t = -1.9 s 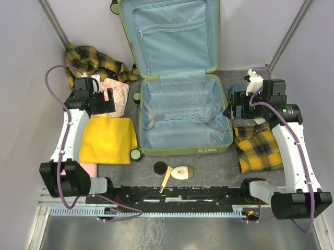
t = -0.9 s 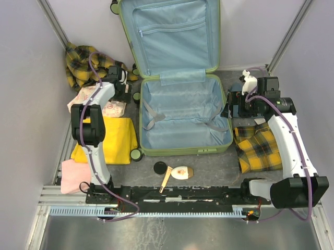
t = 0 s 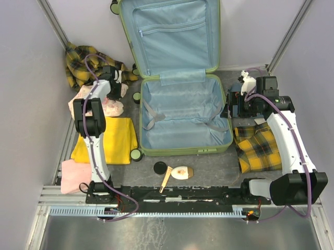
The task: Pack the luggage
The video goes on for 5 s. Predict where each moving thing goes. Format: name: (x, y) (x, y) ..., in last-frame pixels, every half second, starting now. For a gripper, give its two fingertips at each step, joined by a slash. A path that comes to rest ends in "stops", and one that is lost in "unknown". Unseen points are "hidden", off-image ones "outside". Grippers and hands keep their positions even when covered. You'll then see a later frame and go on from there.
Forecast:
cream cloth with pink print: (97, 101) (91, 98) (104, 91) (113, 88) (136, 96) (149, 99) (152, 101) (152, 102) stops
robot's left gripper: (117, 101)/(117, 101) (102, 88)/(102, 88) (100, 81)/(100, 81) (106, 78)/(106, 78) (145, 85)/(145, 85) (169, 87)/(169, 87) (172, 88)/(172, 88) (171, 89)/(171, 89) (172, 92)/(172, 92) (173, 90)/(173, 90) (173, 89)/(173, 89)
robot's right gripper: (222, 115)/(237, 114) (222, 115)/(237, 114) (222, 115)/(238, 113) (222, 115)/(237, 113) (220, 114)/(235, 113) (208, 97)/(219, 104) (172, 88)/(183, 95) (166, 90)/(176, 95) (168, 93)/(178, 98) (169, 105)/(179, 110) (165, 97)/(174, 102)

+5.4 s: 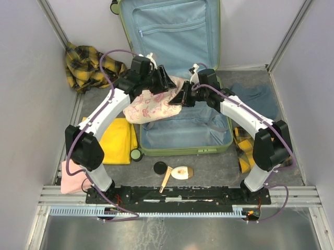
cream cloth with pink print: (154, 103) (167, 107) (184, 120) (194, 128) stops
robot's left gripper: (167, 88)/(175, 85) (136, 85)/(150, 81) (136, 93)/(150, 89) (136, 96)/(150, 94) (136, 106)/(149, 112) (160, 125)/(167, 131) (158, 130)/(164, 136) (132, 113)/(145, 120) (119, 117)/(133, 124) (91, 152)/(104, 155) (99, 146)/(112, 148)
robot's right gripper: (172, 103)/(172, 103) (187, 107)/(187, 108) (202, 125)/(202, 125) (214, 136)/(215, 136) (213, 122)/(225, 118) (211, 136)/(221, 131) (208, 139)/(219, 134) (207, 119)/(219, 112) (232, 122)/(246, 117) (230, 128)/(244, 123) (229, 129)/(243, 124)

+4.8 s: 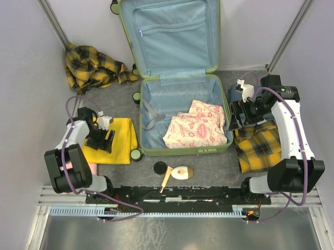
small pink towel: (78, 176) (78, 173) (79, 173) (80, 172) (81, 161) (82, 156) (82, 155) (82, 154) (82, 137) (102, 118) (129, 100)
folded plain yellow cloth: (105, 141) (104, 127) (103, 119) stops
robot's left gripper: (98, 148)/(111, 152) (97, 132)/(110, 132) (85, 126)/(99, 128) (74, 164)/(86, 168) (85, 164)/(93, 165) (71, 151)/(84, 155) (81, 162)/(91, 171) (86, 165)/(87, 165) (79, 141)/(79, 141) (98, 106)/(98, 106) (131, 101)/(131, 101)
robot's right gripper: (230, 129)/(243, 124) (229, 128)/(243, 124) (227, 127)/(241, 123) (226, 127)/(239, 123) (225, 126)/(237, 123) (224, 125)/(236, 122) (224, 125)/(236, 123) (223, 125)/(235, 123) (223, 125)/(235, 123) (223, 125)/(235, 123) (222, 127)/(234, 126)

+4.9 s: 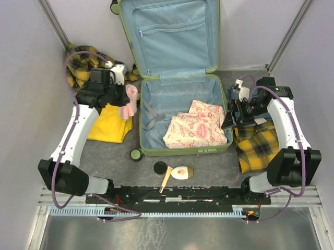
small pink towel: (128, 102) (142, 84) (158, 87) (163, 112) (158, 118) stops
robot's left gripper: (128, 100)/(128, 100) (144, 83)/(144, 83) (158, 86)/(158, 86) (154, 117)/(154, 117) (156, 126)/(156, 127) (156, 109)/(162, 121) (111, 95)/(125, 100) (113, 110)/(128, 112) (118, 113)/(134, 115) (118, 113)/(127, 114) (119, 111)/(119, 111)

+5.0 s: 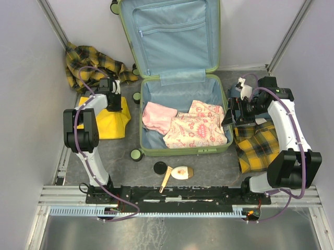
folded plain yellow cloth: (102, 118) (101, 119) (100, 118) (101, 118) (109, 119) (124, 115) (137, 108) (145, 109) (155, 117) (164, 125) (169, 129)
robot's left gripper: (119, 111)/(119, 111) (111, 115)/(127, 116) (113, 115)/(124, 117) (116, 113)/(117, 113) (123, 112)/(124, 112) (139, 111)/(140, 111) (147, 93)/(148, 93) (163, 98)/(164, 99) (173, 112)/(173, 113) (177, 136)/(177, 137) (174, 140)/(173, 141)

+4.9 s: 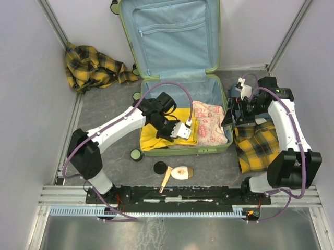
robot's left gripper: (174, 139)/(173, 140) (175, 138)/(174, 140) (168, 119)/(167, 132) (154, 131)/(154, 138) (152, 133)/(153, 142) (150, 111)/(157, 127) (145, 102)/(157, 115) (145, 105)/(156, 115) (144, 108)/(155, 118) (148, 104)/(158, 112) (150, 102)/(160, 109)
robot's right gripper: (222, 124)/(235, 124) (221, 126)/(233, 124) (204, 131)/(212, 125) (187, 143)/(190, 139) (191, 149)/(194, 144) (199, 131)/(209, 120) (230, 115)/(244, 109) (256, 104)/(271, 104) (262, 98)/(277, 100) (256, 102)/(270, 104) (254, 100)/(257, 101)

